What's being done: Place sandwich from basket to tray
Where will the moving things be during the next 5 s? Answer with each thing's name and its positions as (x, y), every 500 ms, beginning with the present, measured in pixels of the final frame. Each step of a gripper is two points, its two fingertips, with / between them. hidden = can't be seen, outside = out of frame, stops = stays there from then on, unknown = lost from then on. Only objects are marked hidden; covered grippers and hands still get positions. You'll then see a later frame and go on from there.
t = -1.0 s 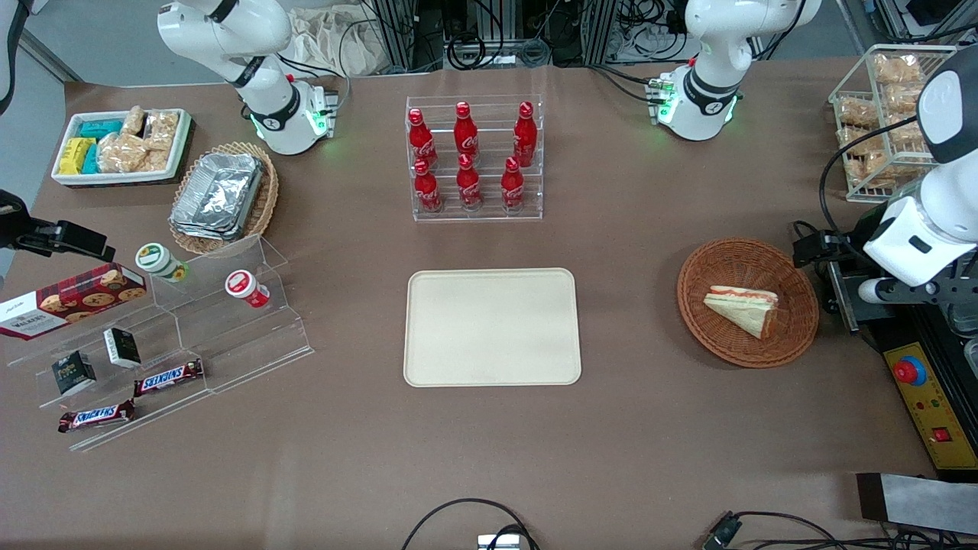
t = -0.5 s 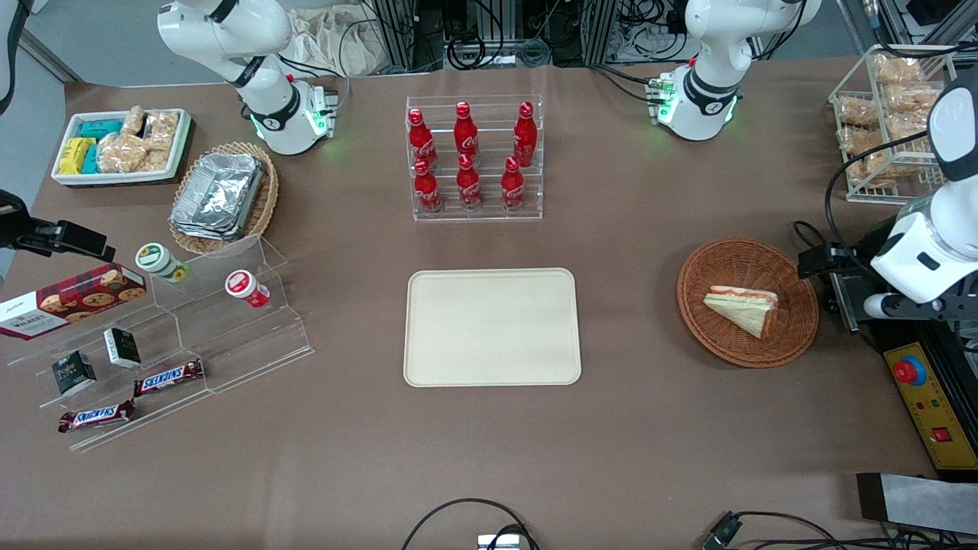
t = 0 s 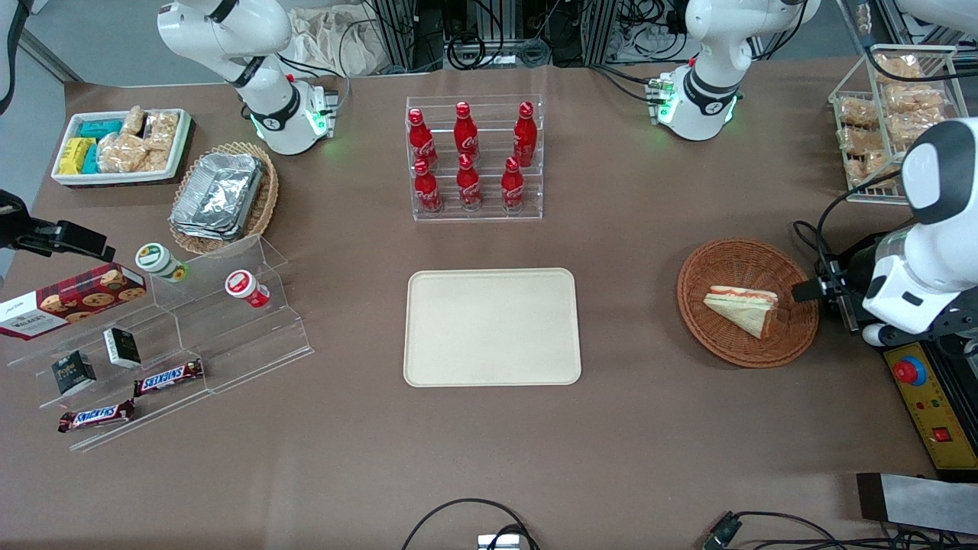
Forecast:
wrapped triangular sandwich: (743, 309) (743, 309) (743, 309) (743, 309) (748, 311) (752, 319) (681, 317) (609, 315) (558, 313) stops
gripper: (797, 295)/(847, 283) (771, 315)/(802, 286) (752, 311)/(779, 282) (748, 314)/(773, 286) (758, 314)/(767, 302) (774, 319)/(781, 313) (640, 303)/(649, 300) (558, 307)/(566, 306) (552, 312)/(569, 309) (568, 326)/(614, 315) (655, 290)/(707, 278)

